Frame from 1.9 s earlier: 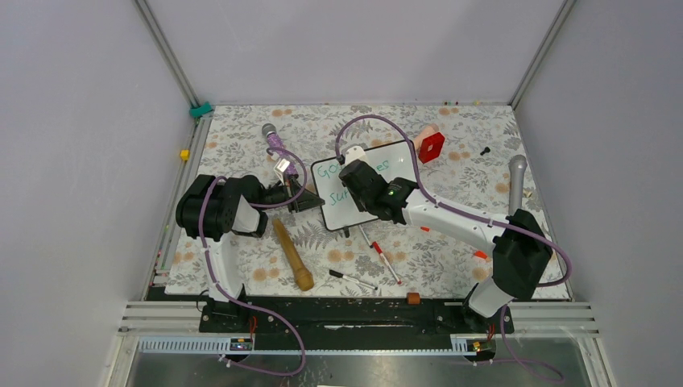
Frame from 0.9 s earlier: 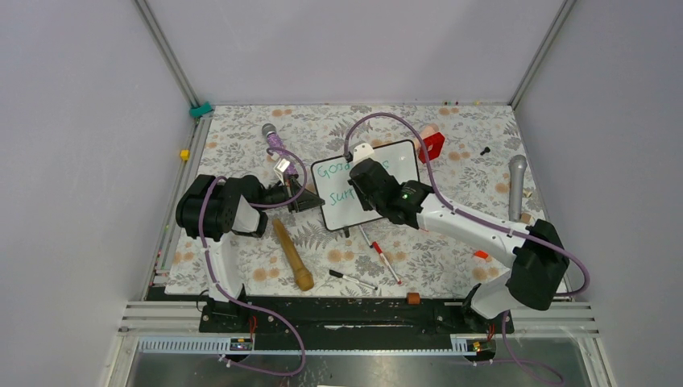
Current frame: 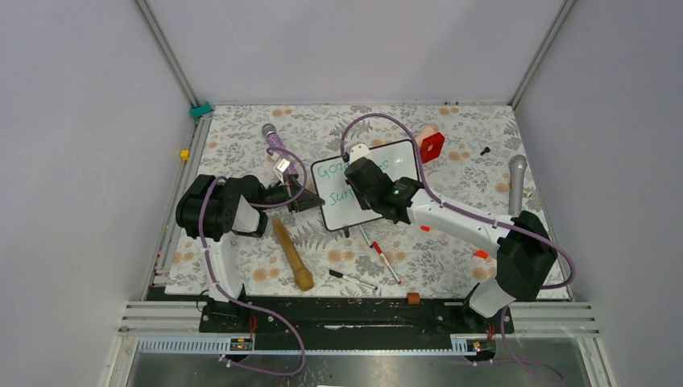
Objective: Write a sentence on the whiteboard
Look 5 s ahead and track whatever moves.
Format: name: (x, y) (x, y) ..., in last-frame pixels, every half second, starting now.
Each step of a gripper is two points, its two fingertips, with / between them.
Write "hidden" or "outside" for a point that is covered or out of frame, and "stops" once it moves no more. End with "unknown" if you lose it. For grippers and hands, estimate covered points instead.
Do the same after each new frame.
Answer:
robot's right gripper: (365, 193)/(367, 192) (365, 193)/(366, 192) (367, 197)/(369, 196) (368, 197)/(370, 196) (370, 193)/(371, 193) (369, 192)/(371, 191) (369, 191)/(371, 191) (371, 196)/(373, 195) (376, 194)/(377, 193) stops

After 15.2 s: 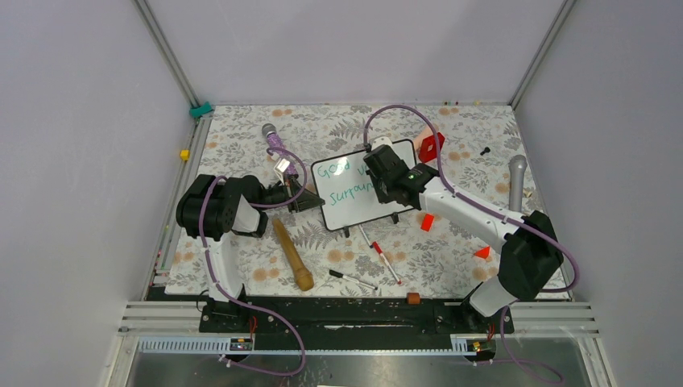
robot's left gripper: (325, 200)/(325, 200) (325, 200)/(325, 201) (322, 199)/(324, 203) (311, 195)/(315, 200) (300, 189)/(305, 195) (286, 177)/(298, 183) (257, 194)/(281, 194) (235, 204)/(266, 208) (236, 201)/(265, 196) (248, 218)/(266, 199) (238, 207)/(251, 188)
robot's right gripper: (385, 192)/(386, 191) (393, 189)/(395, 189) (399, 189)/(401, 188) (403, 188)/(405, 187) (402, 190)/(405, 190) stops

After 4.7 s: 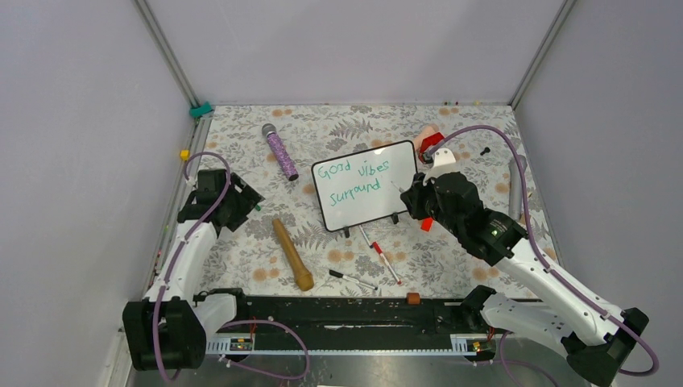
green-ink marker with white barrel: (407, 196) (405, 196) (403, 196) (401, 196) (378, 209) (333, 219) (315, 215) (310, 215) stops
green marker cap: (255, 205) (255, 205) (255, 205) (253, 206) (266, 196) (279, 200) (283, 201) stops
robot's left gripper: (247, 216)/(261, 199) (239, 203)/(248, 190) (246, 208)/(256, 196) (248, 206)/(249, 204) (263, 195)/(264, 193) (277, 198)/(277, 196) (279, 199)/(280, 196) stops
robot's right gripper: (403, 194)/(405, 194) (401, 195)/(403, 194) (401, 196)/(403, 195) (401, 196)/(402, 195) (368, 204)/(370, 203) (329, 219)/(330, 218) (308, 214)/(309, 213) (304, 216)/(305, 216) stops

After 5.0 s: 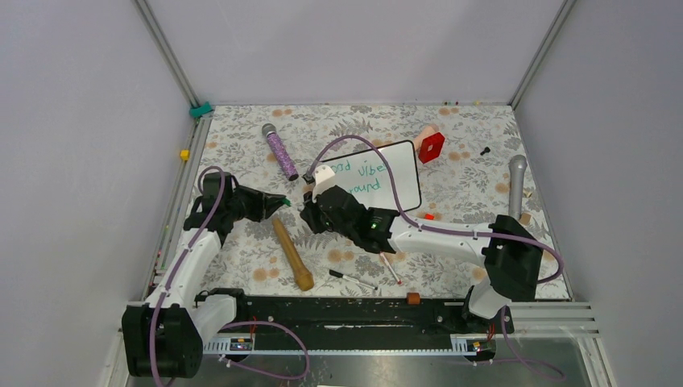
green-ink marker with white barrel: (306, 213) (304, 207) (302, 203) (304, 201) hidden (315, 222) (312, 237) (308, 253) stops
green marker cap: (285, 202) (286, 198) (286, 195) (290, 196) (295, 197) (300, 208) (302, 223) (303, 233) stops
robot's left gripper: (284, 201)/(284, 198) (281, 194)/(281, 192) (285, 194)/(285, 192) (291, 199)/(291, 197) (295, 211)/(296, 201) (272, 216)/(281, 195) (269, 221)/(281, 203) (265, 213)/(282, 198) (258, 199)/(283, 192) (235, 196)/(264, 190) (234, 193)/(262, 190)
robot's right gripper: (302, 213)/(304, 212) (298, 206)/(300, 205) (295, 204)/(296, 203) (297, 207)/(298, 206) (302, 209)/(303, 207) (311, 217)/(313, 216) (297, 224)/(306, 221) (314, 225)/(330, 217) (406, 184)/(427, 183) (442, 191)/(473, 193) (452, 191)/(481, 197)

